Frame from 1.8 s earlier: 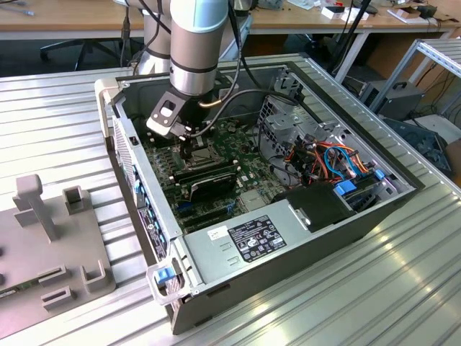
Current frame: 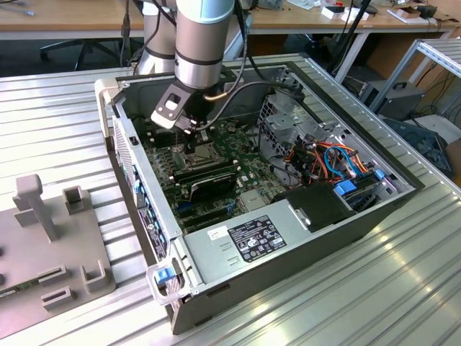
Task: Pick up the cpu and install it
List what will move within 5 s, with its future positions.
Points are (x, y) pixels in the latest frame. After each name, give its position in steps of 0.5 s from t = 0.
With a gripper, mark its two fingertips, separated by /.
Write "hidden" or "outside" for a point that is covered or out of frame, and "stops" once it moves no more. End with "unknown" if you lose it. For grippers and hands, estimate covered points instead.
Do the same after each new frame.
gripper: (190, 152)/(190, 151) (193, 151)/(193, 151) (198, 150)/(198, 149) (199, 149)/(199, 149) (199, 147)/(199, 147) (199, 147)/(199, 147) (200, 147)/(200, 147) (201, 147)/(200, 147) (201, 147)/(200, 147) (198, 148)/(198, 147) (194, 150)/(194, 149)

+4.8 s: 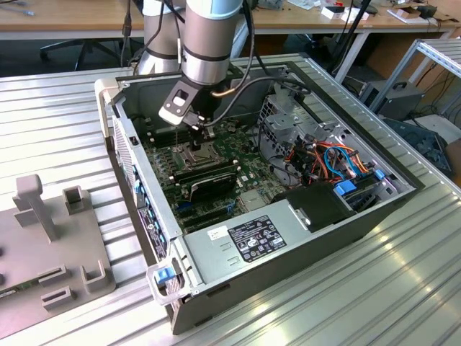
gripper: (196, 149)/(196, 148) (190, 152)/(190, 152) (187, 154)/(187, 154) (187, 155)/(187, 155) (187, 155)/(187, 154) (190, 154)/(190, 154) (190, 155)/(190, 155) (191, 152)/(191, 152) (196, 151)/(196, 150) (199, 147)/(198, 147) (201, 146)/(201, 145)

